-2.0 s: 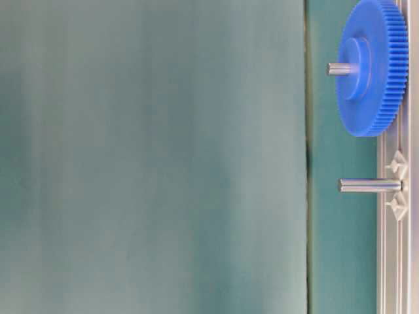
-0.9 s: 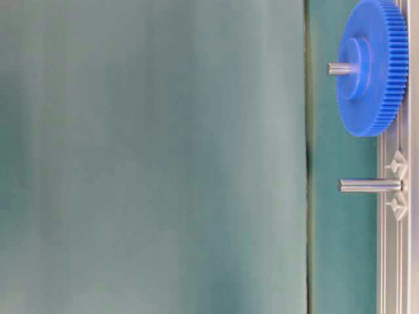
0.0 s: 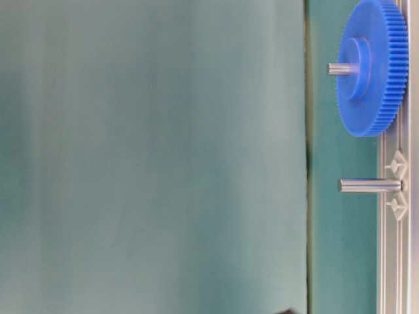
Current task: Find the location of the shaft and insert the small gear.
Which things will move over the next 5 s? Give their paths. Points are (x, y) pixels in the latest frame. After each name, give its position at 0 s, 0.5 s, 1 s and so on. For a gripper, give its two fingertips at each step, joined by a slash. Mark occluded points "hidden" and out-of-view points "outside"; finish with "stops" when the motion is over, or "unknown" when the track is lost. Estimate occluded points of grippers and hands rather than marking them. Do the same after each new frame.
robot's left gripper: outside (332, 272)/(333, 274) (376, 253)/(378, 254) (409, 243)/(411, 244) outside outside outside (414, 218)/outside outside outside outside

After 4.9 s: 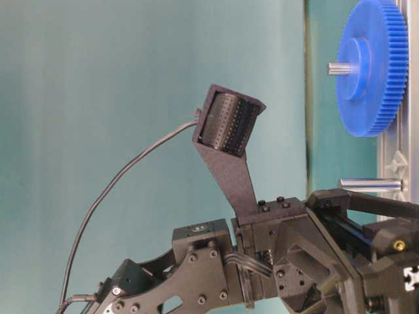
small blue gear: hidden hidden hidden hidden hidden (418, 235) (338, 228) (304, 211) (279, 196) (294, 187) (313, 182)
robot's left gripper: outside outside outside outside outside (415, 218)/outside (297, 203)/(321, 230) (255, 189)/(270, 213) (239, 177)/(251, 195) (242, 167)/(256, 180) (274, 164)/(292, 179)

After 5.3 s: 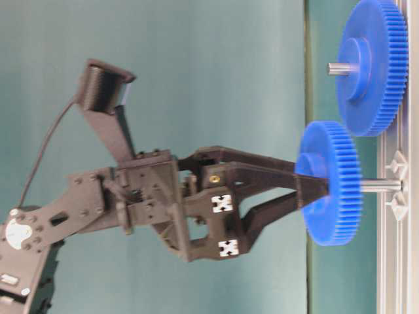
small blue gear: (330, 183) (338, 184) (337, 186) (337, 187) (337, 186) (346, 186) (357, 186) (368, 186) stops
robot's left gripper: (292, 165)/(313, 180) (303, 168)/(325, 182) (303, 179)/(324, 193) (303, 175)/(324, 189) (303, 172)/(324, 185) (301, 171)/(327, 187) (281, 168)/(304, 181) (256, 167)/(274, 181) (255, 167)/(274, 182) (248, 169)/(265, 184) (237, 166)/(252, 181)

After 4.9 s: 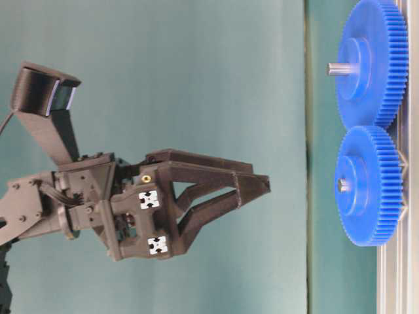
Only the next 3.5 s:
robot's left gripper: (240, 165)/(255, 181) (232, 167)/(246, 181) (234, 172)/(247, 188) stops

